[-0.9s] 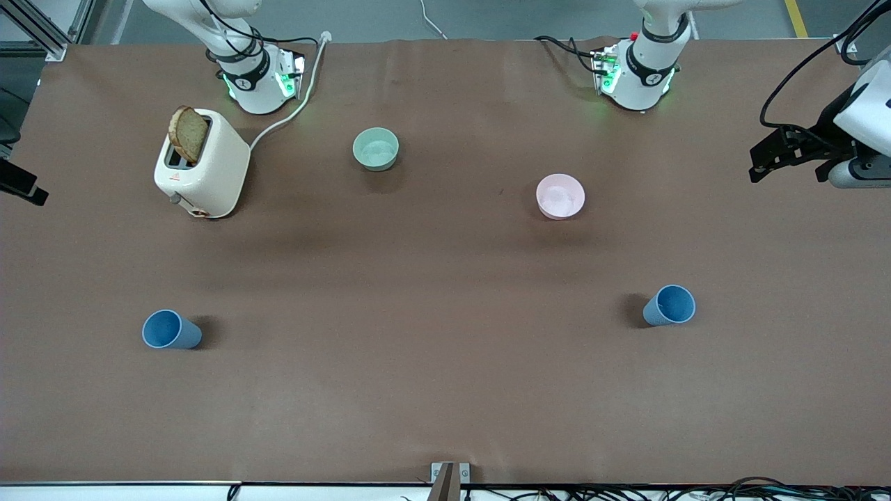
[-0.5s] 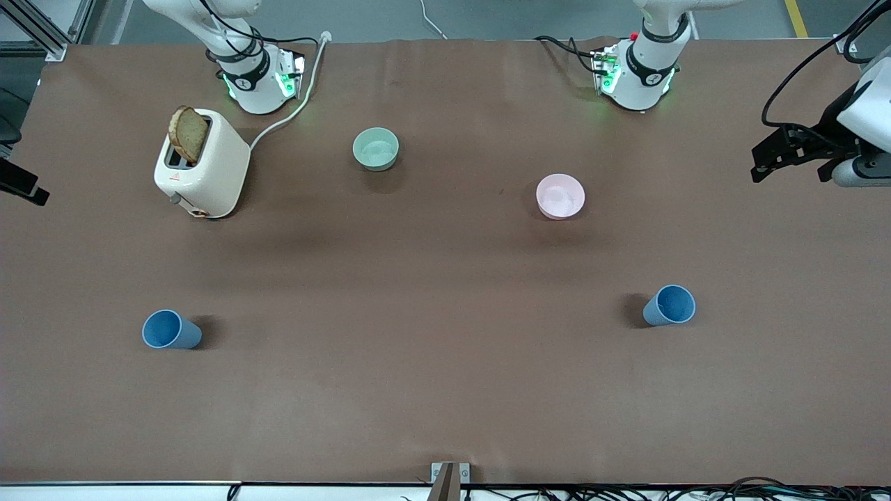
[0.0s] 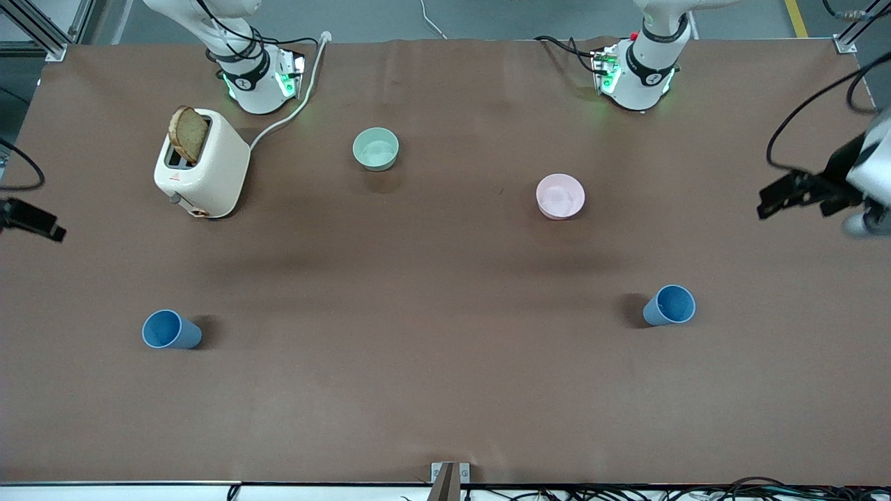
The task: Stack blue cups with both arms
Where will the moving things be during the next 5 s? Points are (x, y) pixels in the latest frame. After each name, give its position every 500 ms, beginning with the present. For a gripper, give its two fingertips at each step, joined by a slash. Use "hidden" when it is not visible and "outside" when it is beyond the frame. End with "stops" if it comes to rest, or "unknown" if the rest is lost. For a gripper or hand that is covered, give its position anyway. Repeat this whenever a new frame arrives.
blue cup: (171, 330) (171, 330) (171, 330) (171, 330) (171, 330) (168, 333) (172, 337) (234, 314) (297, 291) (354, 273) (400, 265)
blue cup: (670, 306) (670, 306) (670, 306) (670, 307) (669, 308) (630, 300) (519, 275) (494, 275) (469, 274) (452, 274) (452, 274)
robot's left gripper: (759, 218)/(816, 215) (712, 294)/(755, 287) (680, 308)/(714, 302) (682, 310)/(704, 306) (686, 309)/(688, 309) (657, 295)/(659, 294) (509, 271)/(511, 270) (460, 266)/(462, 265) (453, 279)/(477, 266) (534, 282)/(577, 262) (729, 235)/(786, 224)
robot's right gripper: (8, 233)/(64, 241) (67, 307)/(115, 311) (99, 328)/(142, 329) (124, 328)/(164, 329) (138, 330)/(167, 332) (152, 335)/(155, 335) (132, 346)/(134, 346) (140, 335)/(142, 335) (234, 304)/(237, 305) (358, 254)/(360, 255) (417, 242)/(419, 242)

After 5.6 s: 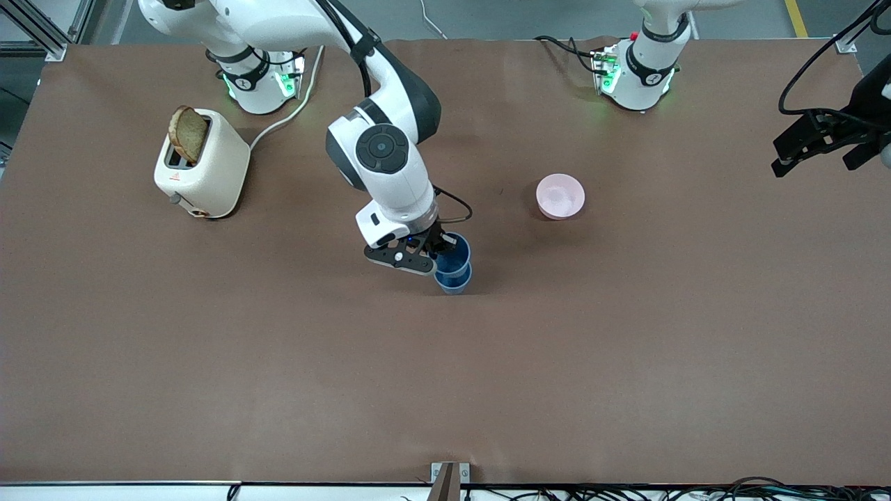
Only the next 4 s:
robot's left gripper: (777, 173)/(842, 167) (737, 172)/(794, 170) (720, 168)/(776, 168) (715, 169)/(771, 170) (717, 169)/(774, 170) (719, 170)/(776, 170) (720, 170)/(777, 170) (721, 170)/(778, 170) (730, 168)/(787, 168)
robot's right gripper: (432, 254)/(434, 254) (434, 255)/(436, 256) (433, 258)/(435, 258) (432, 260)/(434, 260) (421, 255)/(448, 261) (320, 273)/(366, 286) (164, 257)/(212, 272) (38, 221)/(89, 233) (14, 196)/(68, 205)

